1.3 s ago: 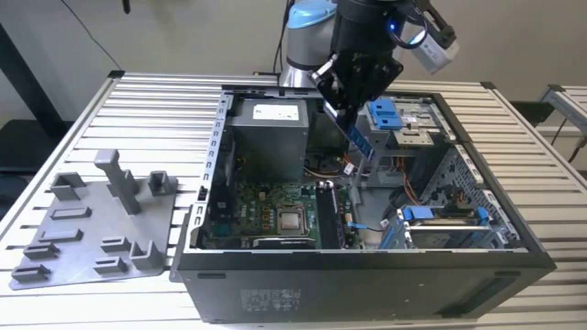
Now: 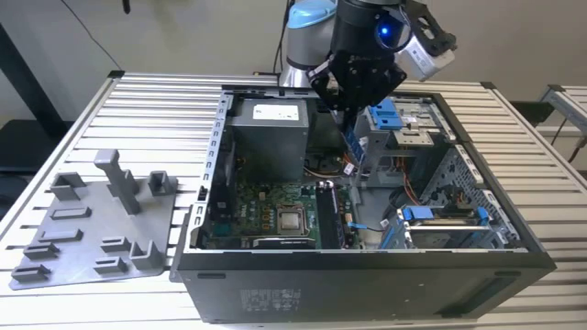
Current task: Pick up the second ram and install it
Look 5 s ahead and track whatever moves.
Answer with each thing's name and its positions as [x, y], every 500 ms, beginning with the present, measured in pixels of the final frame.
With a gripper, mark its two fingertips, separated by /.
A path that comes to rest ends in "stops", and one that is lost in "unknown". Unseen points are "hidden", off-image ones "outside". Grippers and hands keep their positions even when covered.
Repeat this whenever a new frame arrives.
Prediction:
RAM stick: [349, 132] [348, 134] [348, 135] [348, 136] [348, 137] [348, 138] [348, 138] [348, 139] stops

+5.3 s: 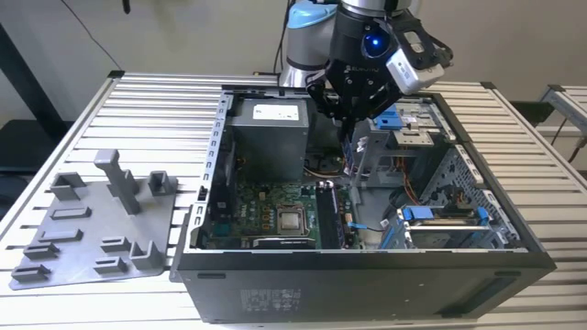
RAM stick: [347, 144] [347, 146] [346, 148] [346, 149] [345, 153] [344, 157] [344, 161] [343, 163] [343, 166] [342, 171] [340, 176]
gripper: [346, 137]/[343, 137] [346, 138]/[343, 138] [345, 139]/[343, 139] [345, 140]/[342, 140] [345, 141]/[342, 141] [344, 145]/[341, 145] [343, 149]/[340, 149] [342, 151]/[340, 151] [342, 152]/[339, 152] [341, 156]/[338, 156] [340, 162]/[337, 162]

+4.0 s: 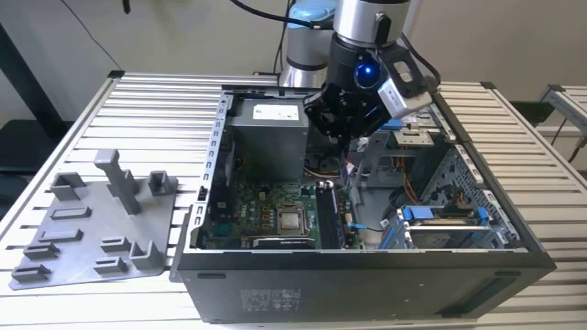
RAM stick: [343, 166] [342, 171] [340, 176] [339, 180] [337, 185] [336, 189] [335, 193] [334, 197] [333, 199] [333, 202] [332, 204]
gripper: [342, 152]/[339, 152] [341, 156]/[338, 156] [340, 162]/[337, 162] [340, 166]/[337, 166] [336, 170]/[334, 170] [335, 174]/[332, 174] [333, 178]/[331, 178] [333, 181]/[330, 181] [333, 181]/[330, 181] [332, 182]/[330, 182] [331, 186]/[329, 186]

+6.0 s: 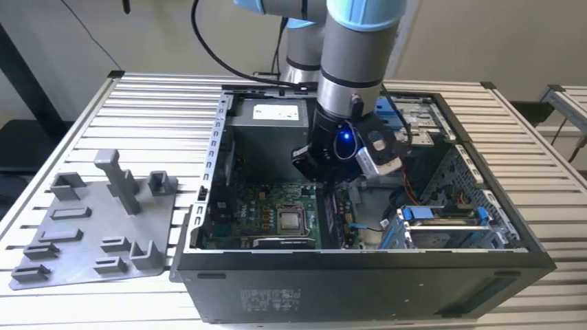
RAM stick: [329, 212] [328, 215] [327, 218] [327, 220] stops
gripper: [329, 194]/[326, 194] [328, 197]/[326, 197] [328, 201]/[325, 201] [327, 204]/[325, 204] stops

